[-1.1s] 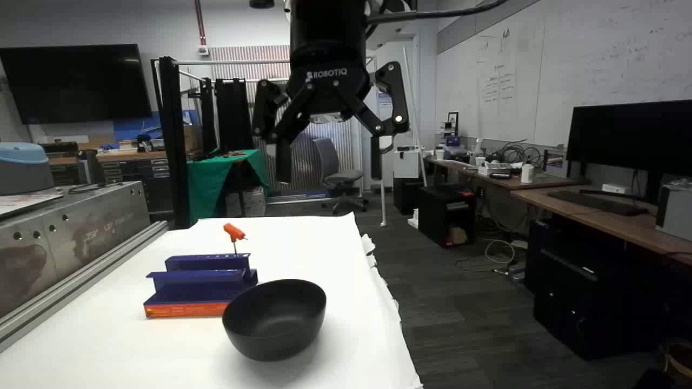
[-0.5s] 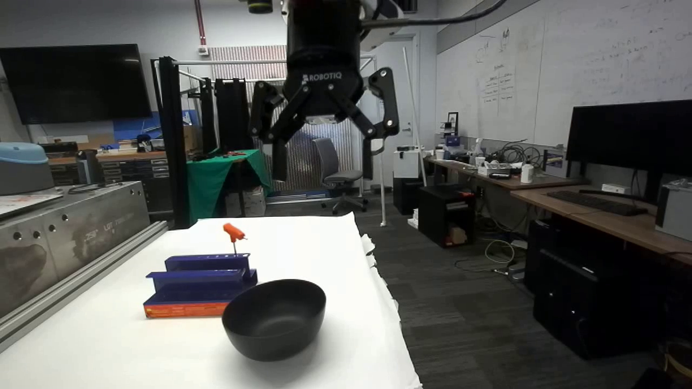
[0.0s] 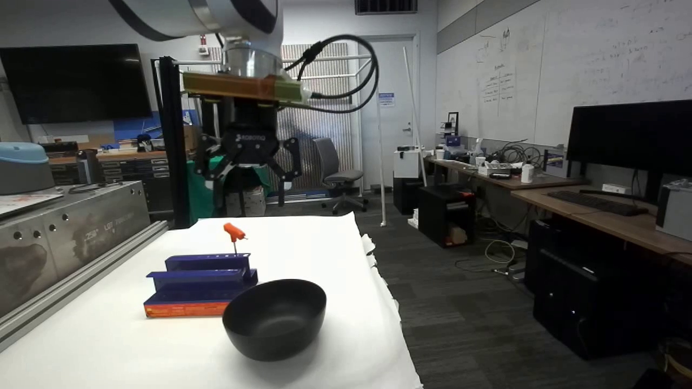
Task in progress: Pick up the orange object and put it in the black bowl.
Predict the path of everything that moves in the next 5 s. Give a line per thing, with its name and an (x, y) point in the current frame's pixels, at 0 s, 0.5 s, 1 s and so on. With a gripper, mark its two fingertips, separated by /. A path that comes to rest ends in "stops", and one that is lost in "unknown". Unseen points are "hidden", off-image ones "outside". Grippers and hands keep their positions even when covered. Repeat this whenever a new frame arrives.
orange T-handle hex key: (235, 247) (235, 247) (235, 247) (235, 247) (234, 243) (233, 229) (236, 197) (277, 220) (298, 235) (284, 227) (258, 235)
gripper: (281, 208)/(222, 208) (265, 215)/(216, 217) (259, 229)/(216, 232) (251, 239)/(221, 241) (241, 239)/(231, 239) (241, 233)/(231, 233) (236, 178)/(226, 178) (282, 208)/(273, 209) (308, 227)/(300, 229) (285, 210)/(279, 214) (259, 219)/(255, 223)

